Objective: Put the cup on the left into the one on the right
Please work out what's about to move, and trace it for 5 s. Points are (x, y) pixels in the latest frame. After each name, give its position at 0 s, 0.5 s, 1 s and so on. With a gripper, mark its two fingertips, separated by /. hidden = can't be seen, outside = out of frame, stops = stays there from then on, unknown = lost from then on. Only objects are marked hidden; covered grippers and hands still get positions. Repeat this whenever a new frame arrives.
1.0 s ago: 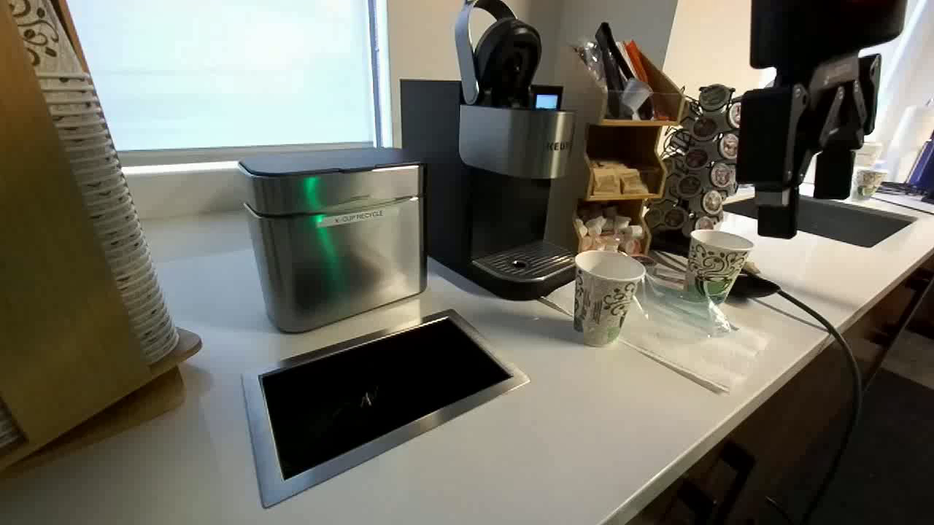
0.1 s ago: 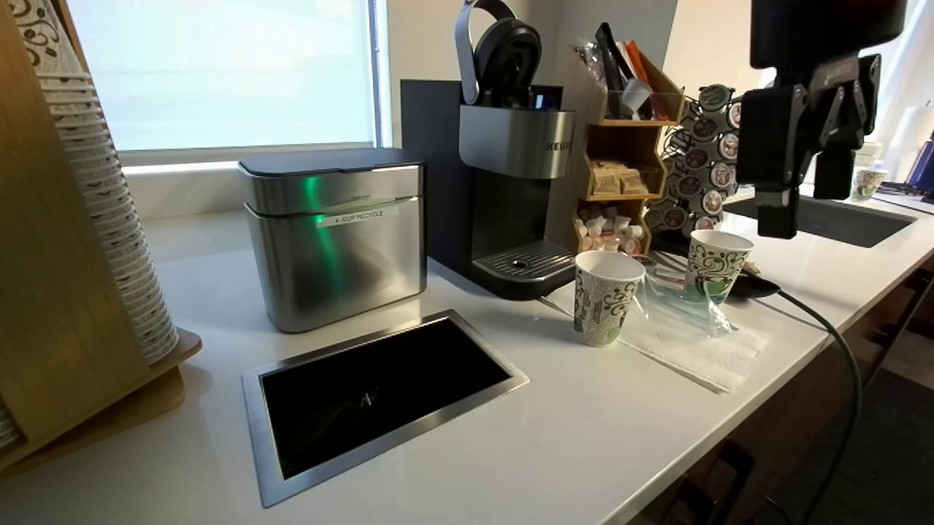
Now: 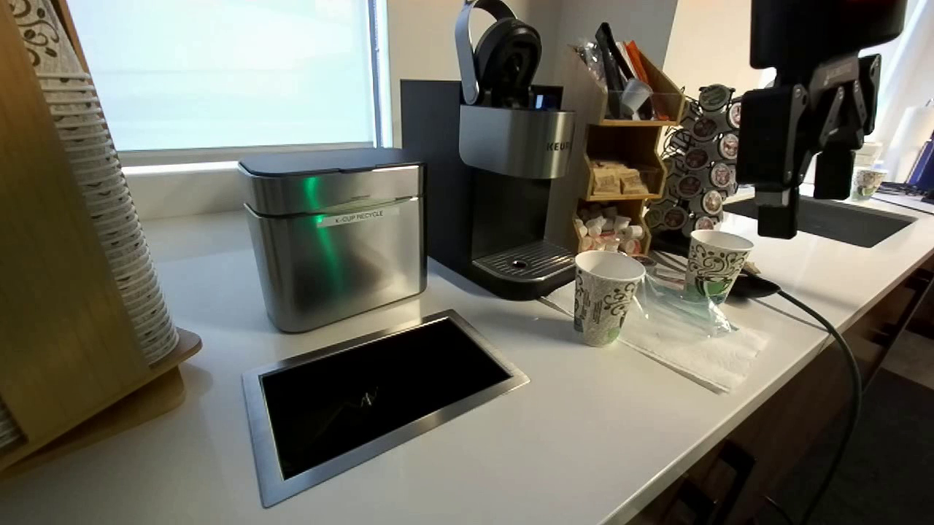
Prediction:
gripper: (828, 198)/(778, 234) (828, 198)/(778, 234) (828, 198)/(778, 234) (828, 198)/(778, 234) (828, 198)/(778, 234) (761, 207)/(688, 226) (727, 221)/(649, 229) (717, 217)/(640, 220) (707, 225)/(632, 216) (706, 238)/(632, 229) (690, 259)/(620, 249)

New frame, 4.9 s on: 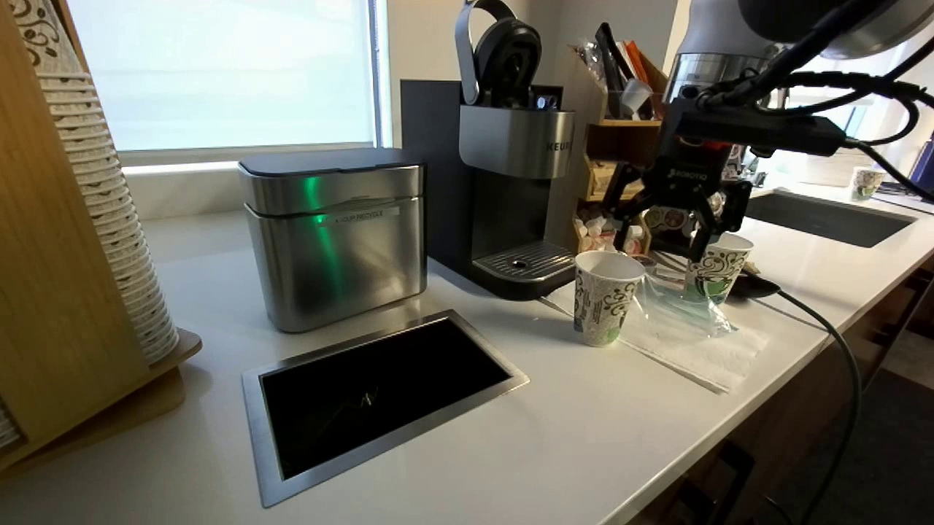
patterned paper cup: (606, 298) (606, 298) (604, 296) (592, 281) (608, 247) (678, 224) (704, 182) (719, 161) (744, 160) (763, 187) (764, 196)
gripper: (690, 260)/(620, 250) (690, 270)/(621, 262) (654, 294)/(621, 290) (623, 275)/(621, 275) (632, 235)/(630, 235) (705, 209)/(704, 209) (733, 168)/(731, 168) (754, 154)/(752, 153) (782, 156)/(780, 155) (810, 186)/(807, 185) (799, 193)/(797, 192)

